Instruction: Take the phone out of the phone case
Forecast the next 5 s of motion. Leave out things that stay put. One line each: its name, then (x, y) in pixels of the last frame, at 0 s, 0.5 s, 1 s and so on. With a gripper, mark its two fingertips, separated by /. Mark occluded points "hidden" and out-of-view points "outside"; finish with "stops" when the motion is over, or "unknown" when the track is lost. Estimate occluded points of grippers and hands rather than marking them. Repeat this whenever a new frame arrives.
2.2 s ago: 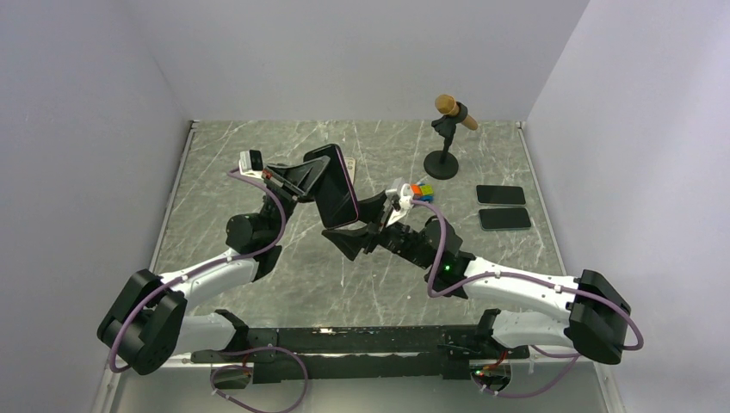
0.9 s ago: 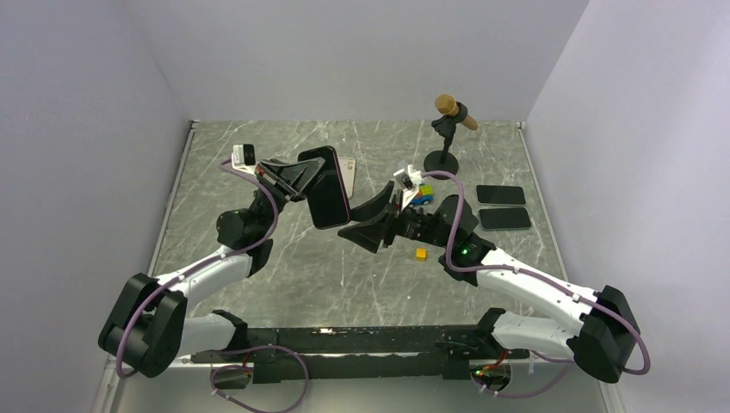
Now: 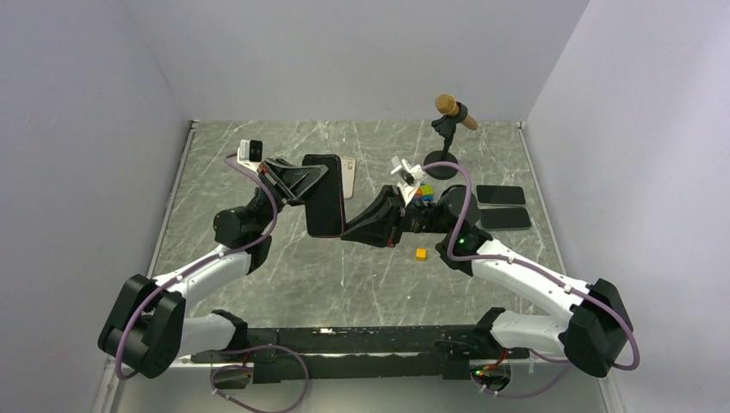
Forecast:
black smartphone with purple edge: (324, 195) (322, 197) (321, 191) (322, 182) (325, 184) (321, 195) (322, 201) (319, 204) (318, 212) stops
black phone case: (324, 195) (322, 197) (321, 191) (322, 182) (325, 184) (321, 195) (322, 201) (319, 204) (318, 212) stops
robot's left gripper: (330, 166)/(327, 166) (331, 169)/(329, 169) (328, 162)/(326, 162) (319, 145)/(317, 145) (331, 154)/(329, 153) (323, 163)/(321, 163) (324, 168)/(322, 167) (323, 169)/(322, 168) (324, 176)/(324, 176) stops
robot's right gripper: (341, 233)/(341, 229) (338, 235)/(337, 232) (322, 224)/(324, 214) (313, 205)/(314, 203) (324, 208)/(332, 201) (347, 230)/(360, 219) (339, 226)/(341, 224) (331, 229)/(333, 228) (328, 233)/(330, 232) (325, 238)/(327, 236) (319, 240)/(321, 238)

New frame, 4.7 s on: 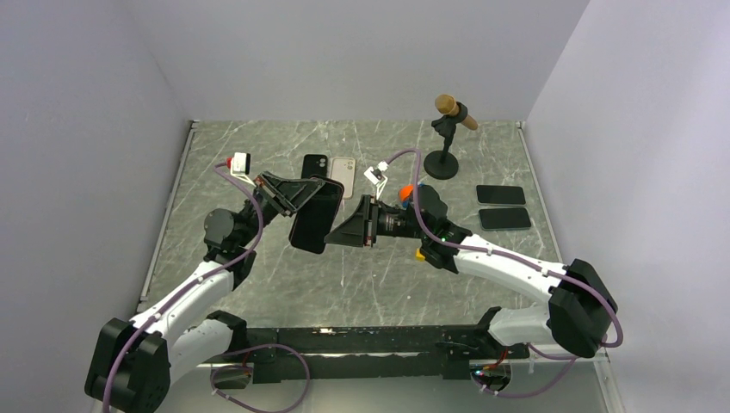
black smartphone with purple edge: (317, 216) (319, 216) (323, 213) (330, 207) (338, 204) (340, 208) (342, 208) (338, 221) (344, 240) (365, 237) (392, 225)
black phone case: (317, 216) (319, 216) (323, 213) (330, 207) (338, 204) (340, 208) (342, 209) (338, 223) (336, 243) (334, 246) (323, 210)
robot's left gripper: (324, 180)/(324, 180) (326, 181)/(326, 181) (330, 180)/(328, 180) (338, 191)/(329, 191) (341, 214)/(329, 227) (336, 236)/(326, 253) (336, 238)/(330, 247) (340, 249)/(337, 252) (338, 264)/(341, 260) (336, 264)/(339, 259) (329, 230)/(331, 229)
robot's right gripper: (323, 239)/(326, 238) (318, 236)/(319, 235) (324, 234)/(324, 233) (331, 228)/(331, 228) (341, 226)/(340, 226) (346, 227)/(346, 227) (346, 225)/(346, 225) (339, 239)/(339, 239) (344, 259)/(345, 260) (363, 252)/(364, 252) (394, 242)/(395, 241)

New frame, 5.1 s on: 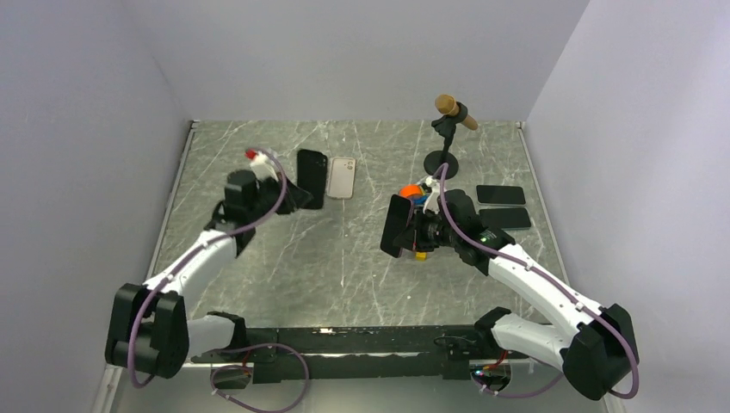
black smartphone with purple edge: (396, 226) (399, 225) (401, 230) (411, 224) (465, 223) (500, 234) (511, 242) (508, 242) (510, 241) stops
black phone case: (311, 179) (275, 180) (284, 172) stops
robot's left gripper: (308, 196)/(310, 195) (271, 196)/(273, 195) (281, 183)/(283, 182) (273, 185)/(292, 176) (251, 157)/(279, 149) (296, 149)/(323, 151) (302, 144)/(326, 148) stops
robot's right gripper: (396, 241)/(397, 241) (400, 240)/(401, 240) (401, 247)/(402, 247) (405, 240)/(406, 241) (453, 228)/(454, 229) (507, 250)/(507, 251) (501, 243)/(502, 247) (502, 246)/(503, 253) (505, 245)/(505, 247) (510, 244)/(510, 247) (515, 238)/(521, 265)

